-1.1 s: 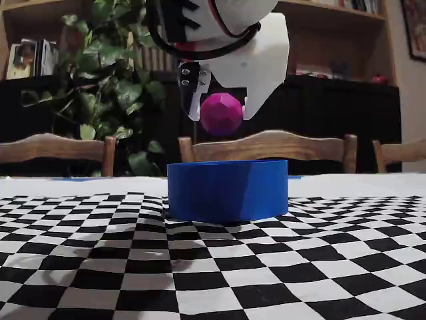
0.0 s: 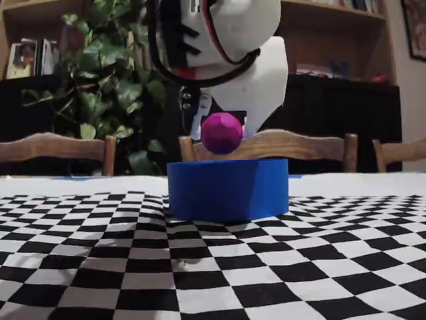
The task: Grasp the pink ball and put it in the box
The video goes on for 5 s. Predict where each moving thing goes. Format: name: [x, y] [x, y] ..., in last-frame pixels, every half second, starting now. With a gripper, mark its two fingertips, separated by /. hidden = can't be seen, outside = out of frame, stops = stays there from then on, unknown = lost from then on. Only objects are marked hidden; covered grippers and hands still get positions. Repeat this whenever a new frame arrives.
white robot gripper: [196, 138]/[247, 137] [196, 137]/[247, 136] [196, 137]/[246, 136] [196, 136]/[246, 135] [194, 136]/[246, 136] [181, 138]/[246, 138] [173, 139]/[246, 140] outside outside outside outside

